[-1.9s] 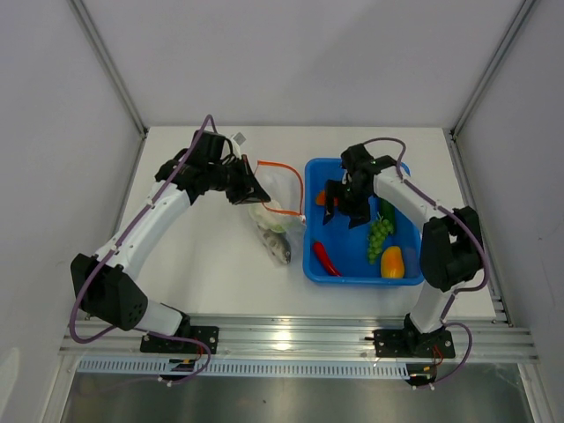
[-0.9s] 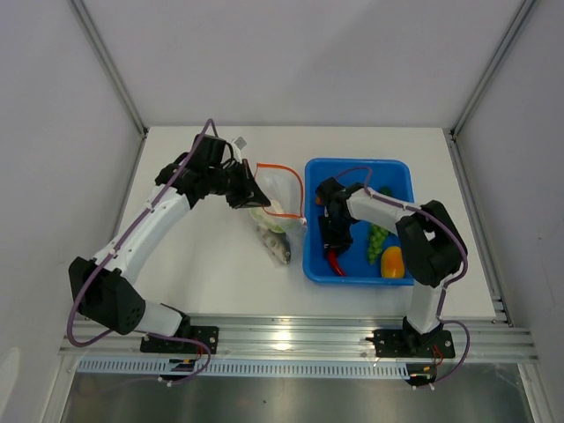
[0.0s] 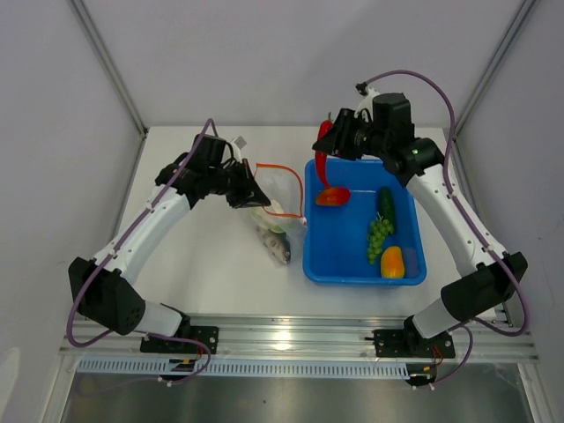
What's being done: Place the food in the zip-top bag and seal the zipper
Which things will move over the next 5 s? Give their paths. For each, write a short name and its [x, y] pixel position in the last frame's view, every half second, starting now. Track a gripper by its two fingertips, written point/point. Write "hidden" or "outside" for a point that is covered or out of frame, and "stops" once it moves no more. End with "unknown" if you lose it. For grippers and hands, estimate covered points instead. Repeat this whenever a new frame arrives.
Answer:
red chili pepper: [323, 152] [281, 165] [289, 187] [287, 233] stops
robot's right gripper: [315, 147]/[321, 148] [274, 158]/[280, 160] [282, 185]/[289, 186] [281, 209]/[298, 209] [305, 182]/[323, 185] [369, 206]/[387, 212] [388, 249]/[408, 256] [382, 260]/[404, 267] [378, 266]/[400, 271] [379, 266]/[400, 269] [380, 262]/[400, 264]

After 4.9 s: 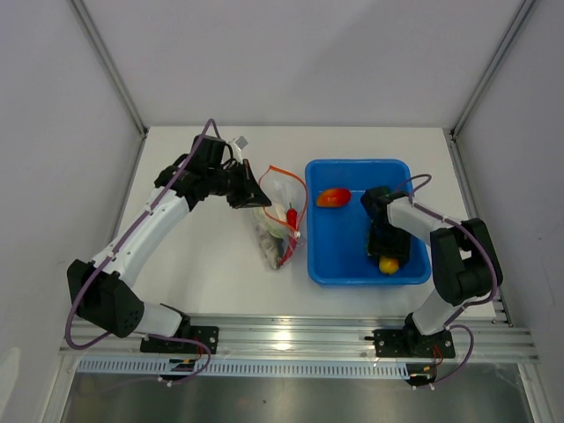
clear zip-top bag with orange zipper: [281, 214] [281, 214] [281, 214] [281, 214] [281, 214] [281, 214] [281, 214] [278, 205] [277, 210] [274, 216] [270, 215]
red chili pepper: [290, 234] [291, 234] [291, 234] [291, 235] [290, 235] [289, 236] [289, 236] [294, 220] [293, 219] [282, 227] [276, 229]
yellow mango: [389, 258] [381, 231] [355, 192] [309, 168] [284, 190] [280, 234] [279, 240] [285, 230] [281, 236] [273, 241] [266, 241]
grey toy fish: [271, 247] [271, 247] [271, 247] [271, 247] [271, 247] [271, 248] [271, 249] [288, 237] [298, 238] [297, 241] [289, 244]
white cauliflower with green leaves: [271, 220] [271, 220] [271, 220] [271, 220] [271, 221] [269, 220] [269, 220] [273, 208] [273, 210] [273, 216] [269, 217]
robot's left gripper: [271, 203]/[271, 203] [271, 205]/[271, 205] [271, 205]/[271, 205] [271, 203]/[271, 203] [271, 199]/[271, 199] [271, 199]/[271, 199] [271, 200]/[271, 200] [267, 202]/[267, 202] [261, 215]/[261, 215] [254, 215]/[254, 215] [252, 216]/[252, 216]
robot's right gripper: [380, 264]/[400, 266] [372, 238]/[392, 241] [345, 191]/[365, 194] [290, 182]/[305, 183] [276, 198]/[295, 196] [284, 194]/[305, 191] [309, 192]/[320, 191] [301, 199]/[301, 199] [287, 194]/[287, 194] stops

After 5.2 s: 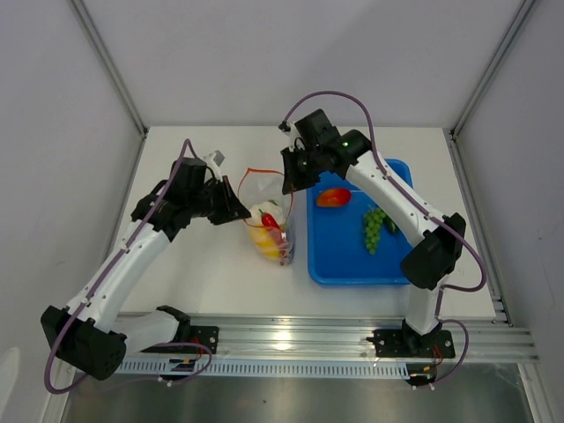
bunch of green grapes: [373, 228] [373, 228] [373, 228] [373, 228] [373, 228] [373, 228] [373, 228] [372, 226] [366, 214] [335, 176] [293, 174]
robot's right gripper: [283, 192]/[283, 192] [286, 195]/[286, 195] [281, 177]/[295, 174] [320, 140]/[351, 141] [352, 184]/[383, 189] [357, 222]/[387, 226] [358, 230]/[383, 234] [363, 233]/[374, 235] [363, 222]/[364, 222] [330, 173]/[331, 173] [284, 183]/[284, 183]

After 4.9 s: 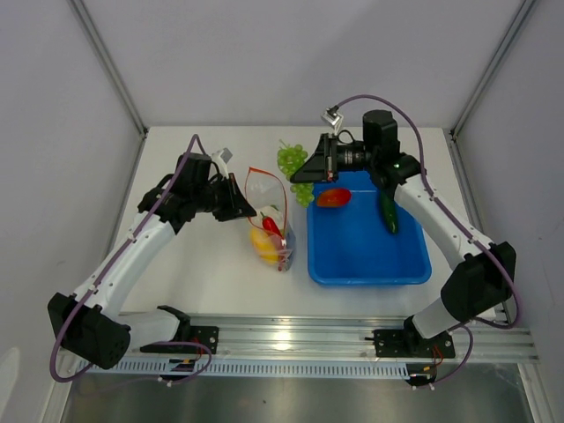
bunch of green grapes: [296, 173] [283, 178] [272, 195] [277, 205] [274, 198] [276, 216] [287, 222] stops
robot's right gripper: [291, 179]/[292, 179] [277, 182]/[277, 183] [267, 201]/[268, 202] [273, 209]/[274, 209] [268, 202]/[269, 202] [272, 207]/[284, 209] [275, 195]/[289, 197] [300, 164]/[315, 165] [335, 157]/[364, 167] [362, 177]/[392, 184] [374, 201]/[403, 202]

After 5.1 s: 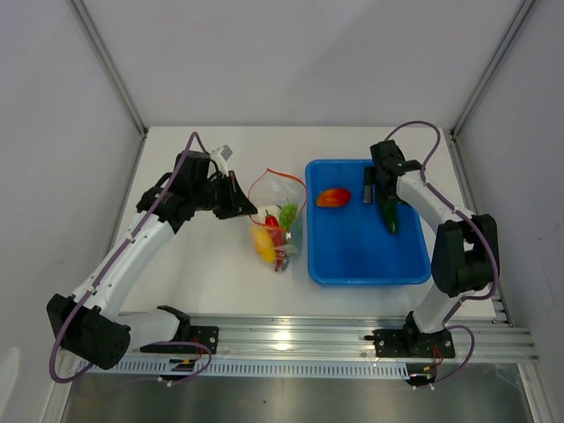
dark green cucumber: [388, 210] [388, 210] [386, 210] [382, 211] [352, 195] [305, 175] [289, 183] [283, 193] [276, 195] [276, 200] [277, 211]
robot's right gripper: [374, 202]/[402, 203] [372, 210]/[398, 208] [374, 211]/[394, 210] [378, 213]/[391, 212] [354, 196]/[368, 198] [300, 174]/[308, 177] [278, 178]/[285, 187] [276, 196]/[287, 204] [268, 192]/[279, 199] [268, 194]/[280, 200] [266, 192]/[286, 199]

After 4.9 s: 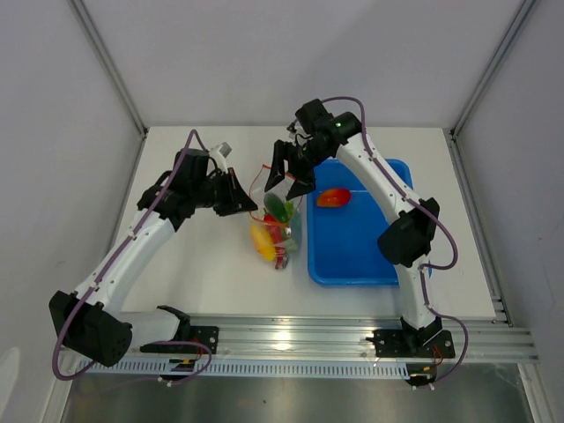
red-orange mango: [333, 197] [333, 197] [333, 197] [333, 197] [333, 197] [333, 197] [334, 198] [336, 199] [337, 201] [343, 191] [319, 161]
robot's right gripper: [266, 191]/[286, 199] [267, 186]/[287, 192] [311, 158]/[342, 164] [344, 182]/[369, 196] [335, 192]/[355, 210] [329, 190]/[347, 208] [326, 190]/[342, 208] [328, 195]/[338, 206] [330, 198]/[341, 207] [335, 190]/[348, 198] [313, 165]/[327, 168]

